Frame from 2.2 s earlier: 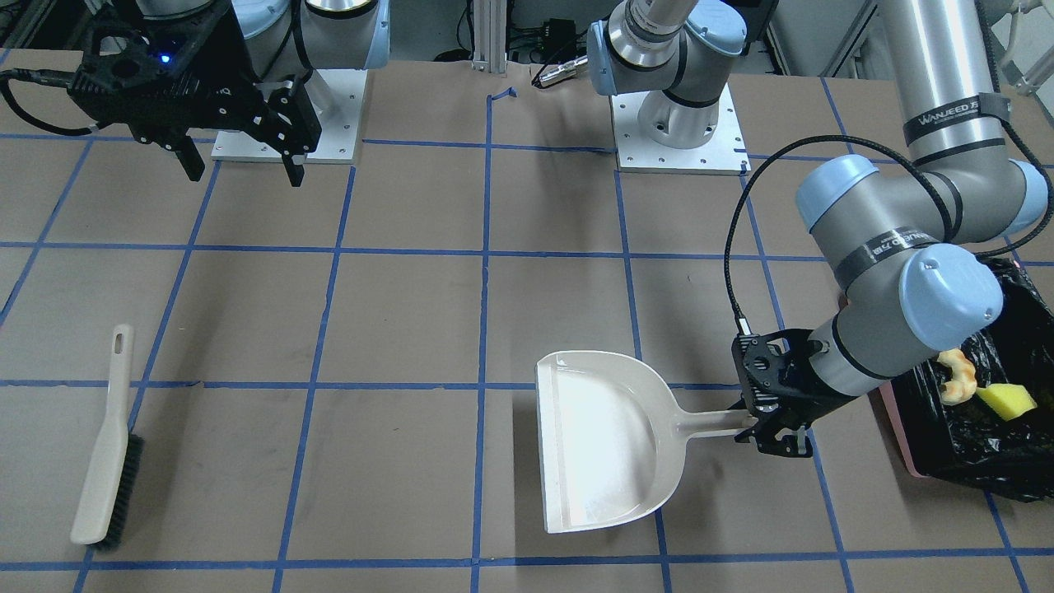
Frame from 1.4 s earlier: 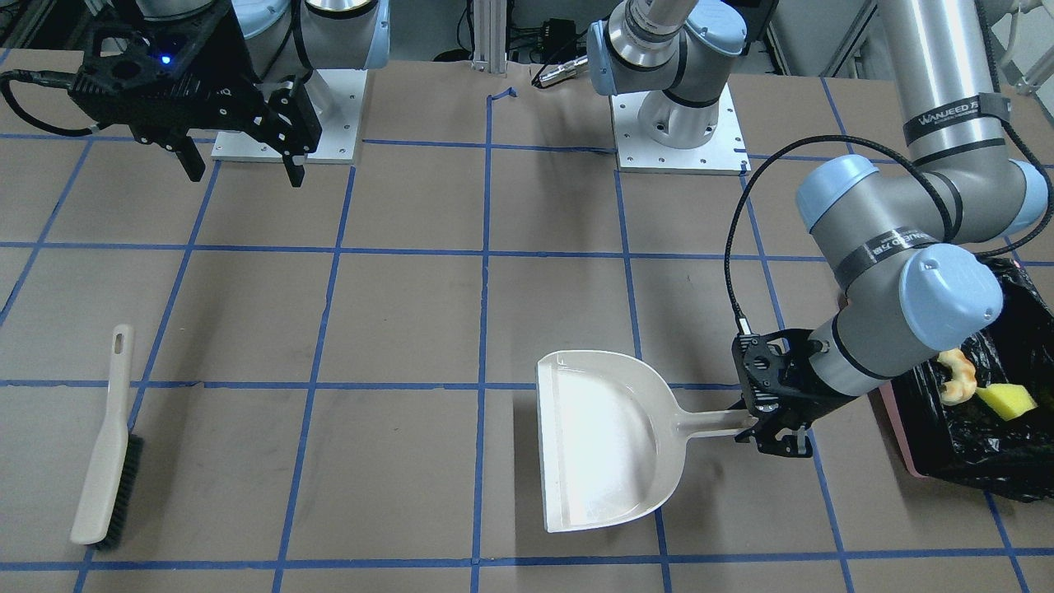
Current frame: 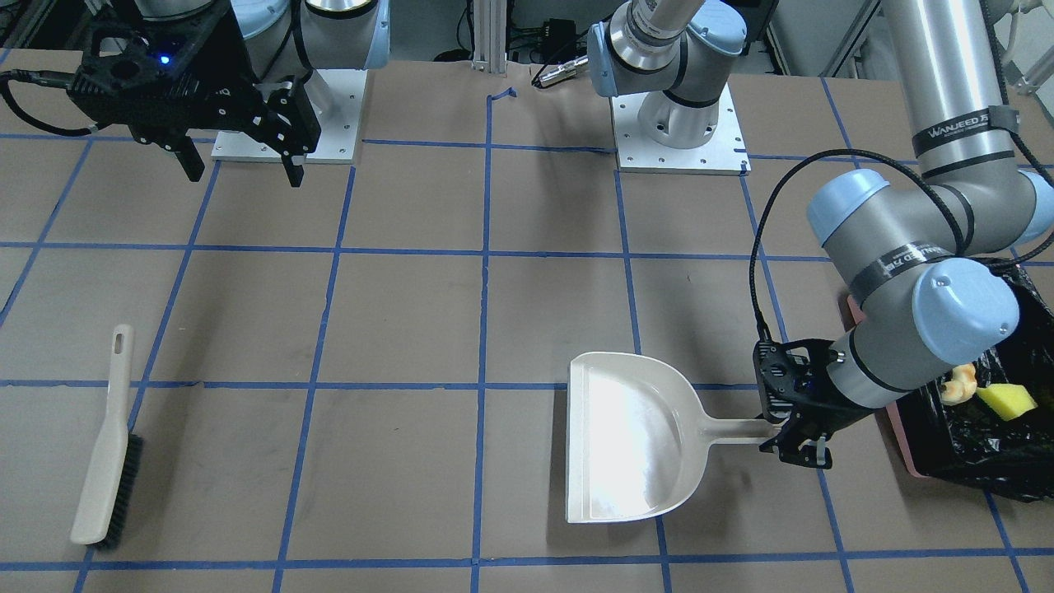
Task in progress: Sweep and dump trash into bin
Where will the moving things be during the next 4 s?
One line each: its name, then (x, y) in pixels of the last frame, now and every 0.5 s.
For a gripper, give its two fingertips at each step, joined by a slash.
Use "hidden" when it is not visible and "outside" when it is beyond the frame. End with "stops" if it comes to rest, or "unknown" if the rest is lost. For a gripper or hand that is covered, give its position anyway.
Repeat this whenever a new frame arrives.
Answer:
white plastic dustpan: (647, 437) (658, 441) (667, 445) stops
robot's left gripper: (760, 447)/(756, 423) (781, 460)/(778, 436) (783, 463)/(780, 440) (792, 467)/(787, 438) (851, 455)/(819, 399) (843, 376)/(783, 325) (806, 266)/(725, 236) (753, 212)/(669, 204) (760, 204)/(676, 199)

